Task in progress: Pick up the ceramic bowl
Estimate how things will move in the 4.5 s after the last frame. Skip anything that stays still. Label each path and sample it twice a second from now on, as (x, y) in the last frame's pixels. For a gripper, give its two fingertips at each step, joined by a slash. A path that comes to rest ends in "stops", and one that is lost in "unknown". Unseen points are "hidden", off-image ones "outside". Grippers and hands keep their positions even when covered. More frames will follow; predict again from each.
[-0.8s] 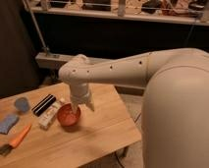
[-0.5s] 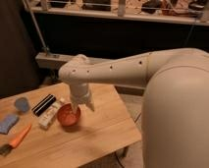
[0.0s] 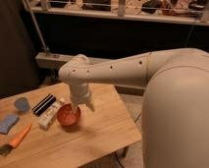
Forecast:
robot's right gripper: (73, 111)/(93, 108) (73, 111)/(93, 108) (73, 111)/(93, 108) (73, 110)/(93, 108) (72, 103)/(91, 100) (72, 103)/(90, 99) (71, 110)/(88, 106) (75, 114)/(89, 111) (81, 114)/(84, 113) (82, 111)/(83, 111)

